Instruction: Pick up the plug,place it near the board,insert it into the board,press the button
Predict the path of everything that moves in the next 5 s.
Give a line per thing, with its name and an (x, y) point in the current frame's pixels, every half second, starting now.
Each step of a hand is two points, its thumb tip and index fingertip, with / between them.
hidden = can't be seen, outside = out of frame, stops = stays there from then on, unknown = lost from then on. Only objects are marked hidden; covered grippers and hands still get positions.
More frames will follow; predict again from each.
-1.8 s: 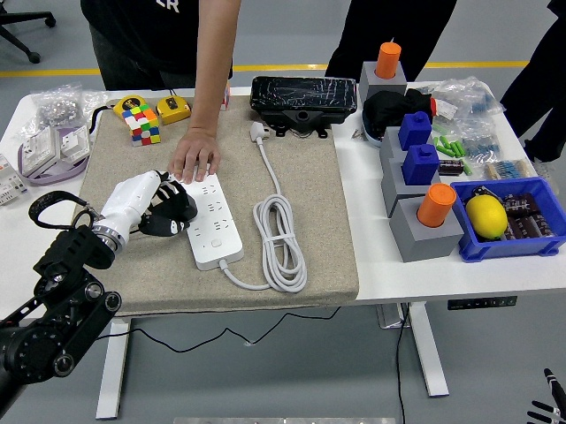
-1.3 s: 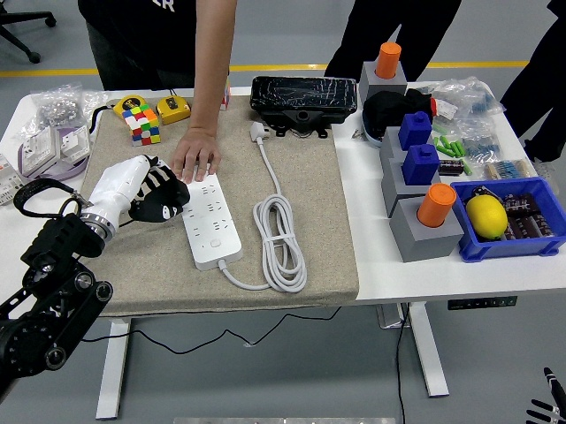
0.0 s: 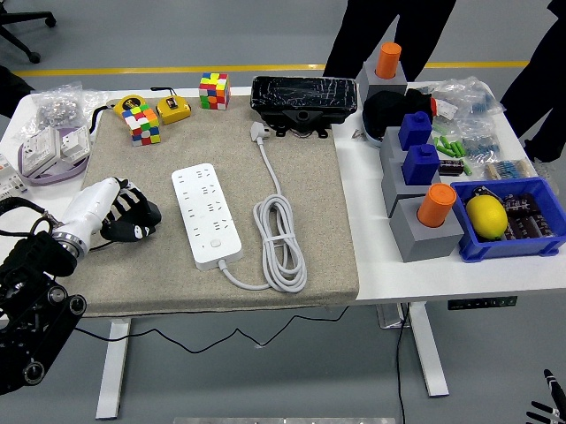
left robot hand: (153, 230)/(147, 204) (164, 208)/(142, 179) (147, 160)/(128, 132) (56, 130)/(75, 111) (28, 129)/(61, 126) (26, 137)/(63, 138) (35, 137)/(70, 139) (47, 135)/(76, 139) (58, 136)/(80, 140) (65, 137)/(83, 140) (74, 139)/(86, 140)
right robot hand: (547, 371)/(532, 403) (546, 371)/(532, 403) (544, 372)/(529, 403) (538, 373)/(523, 405) (532, 371)/(518, 404) stops

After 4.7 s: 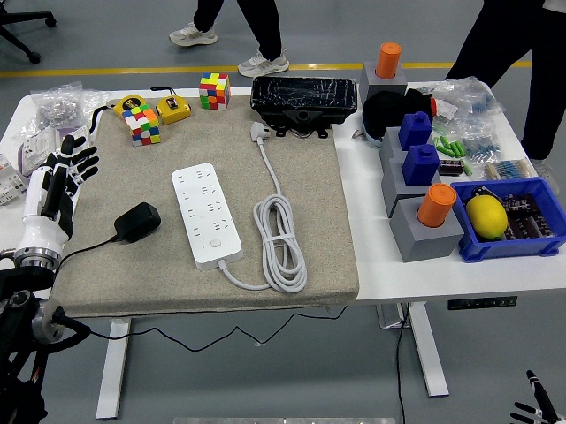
left robot hand: (69, 138)/(84, 140) (78, 140)/(87, 140) (85, 143)/(91, 140) (91, 142)/(93, 140) (98, 146)/(96, 142) (106, 148)/(101, 143) (113, 151)/(105, 143) (120, 155)/(110, 146) (124, 157)/(111, 146) (125, 158)/(110, 144) (131, 165)/(116, 150)
human hand on the right: outside outside outside outside outside outside (160, 174)/(227, 175) (171, 187)/(229, 190) (172, 191)/(228, 197) (171, 193)/(226, 200) (68, 35)/(84, 36)
human hand on the left: outside outside outside outside outside outside (85, 150)/(64, 173) (117, 199)/(116, 227) (127, 213)/(132, 243) (126, 213)/(126, 248) outside

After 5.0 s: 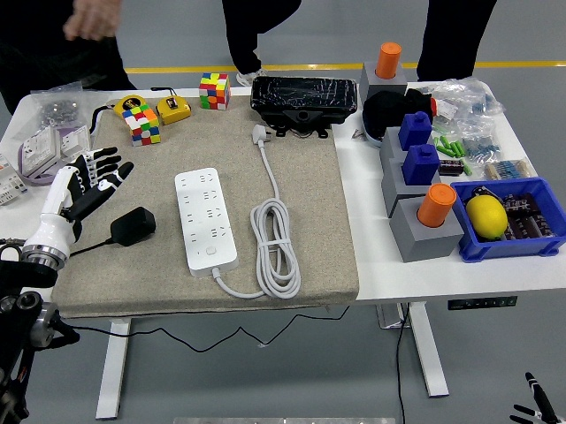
left robot hand: (131, 165)/(116, 150) (127, 165)/(98, 143) (102, 152)/(82, 137) (66, 138)/(74, 135) (114, 158)/(102, 149) (153, 221)/(129, 168) (151, 243)/(133, 183) (148, 245)/(137, 199) (147, 242)/(140, 212) (144, 240)/(139, 212) (141, 233)/(137, 208)
human hand on the right: (68, 35)/(84, 36) outside outside outside outside outside outside outside (178, 154)/(183, 172) (177, 154)/(182, 176) (176, 155)/(182, 178)

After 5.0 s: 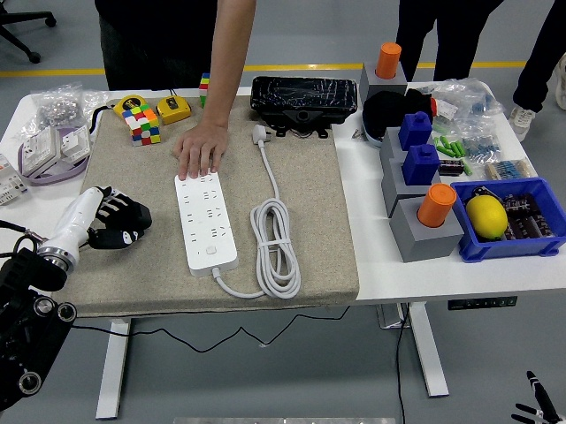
black power adapter plug: (129, 219) (142, 207) (164, 202) (170, 206) (173, 209) (171, 211) (170, 212) stops
left robot hand: (141, 233)/(137, 208) (155, 222)/(147, 193) (175, 218)/(171, 188) (180, 221)/(177, 193) (183, 224)/(181, 197) (182, 227)/(180, 199) (181, 229)/(180, 201) (181, 230)/(181, 201) (182, 229)/(181, 201) (181, 226)/(182, 195) (184, 222)/(187, 188)

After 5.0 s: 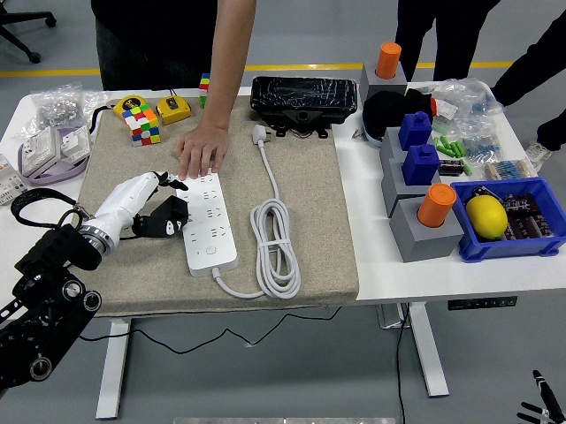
left robot hand: (184, 222)/(187, 188) (195, 224)/(192, 171) (120, 141)/(112, 124) (163, 189)/(139, 180) (186, 214)/(164, 207) (196, 215)/(171, 206) (211, 216)/(188, 202) (227, 221)/(200, 205) (229, 213)/(201, 192) (234, 223)/(209, 185) (199, 253)/(204, 218)

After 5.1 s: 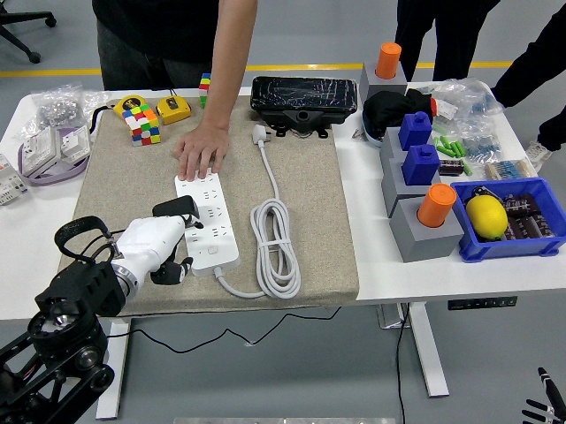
left robot hand: (190, 260)/(202, 226) (199, 271)/(211, 238) (213, 272)/(225, 240) (209, 275)/(220, 250) (205, 274)/(215, 250) (205, 276)/(216, 250) (206, 272)/(218, 244) (211, 259)/(223, 227) (208, 256)/(218, 223) (210, 258)/(219, 228) (207, 267)/(217, 237)

